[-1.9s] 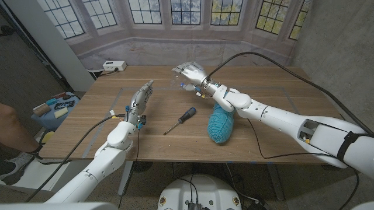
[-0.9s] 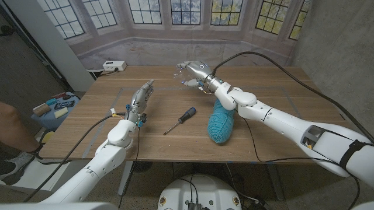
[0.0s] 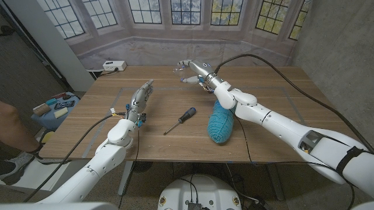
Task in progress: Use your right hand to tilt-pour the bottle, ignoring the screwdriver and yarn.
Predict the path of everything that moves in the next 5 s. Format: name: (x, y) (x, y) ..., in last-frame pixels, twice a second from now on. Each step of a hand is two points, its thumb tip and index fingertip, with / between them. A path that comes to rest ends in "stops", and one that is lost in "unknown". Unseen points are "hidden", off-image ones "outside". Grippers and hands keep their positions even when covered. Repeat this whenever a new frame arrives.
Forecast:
clear plastic bottle: (184, 73) (182, 73) (180, 74) (179, 76) (177, 79) (175, 81) (173, 82) (172, 84) stops
right robot hand: (181, 80)/(178, 64) (176, 79)/(175, 63) (174, 78)/(173, 64) (171, 80)/(172, 66) (168, 81)/(171, 68) (165, 83)/(168, 71) (164, 84)/(166, 73) (162, 85)/(164, 74) stops

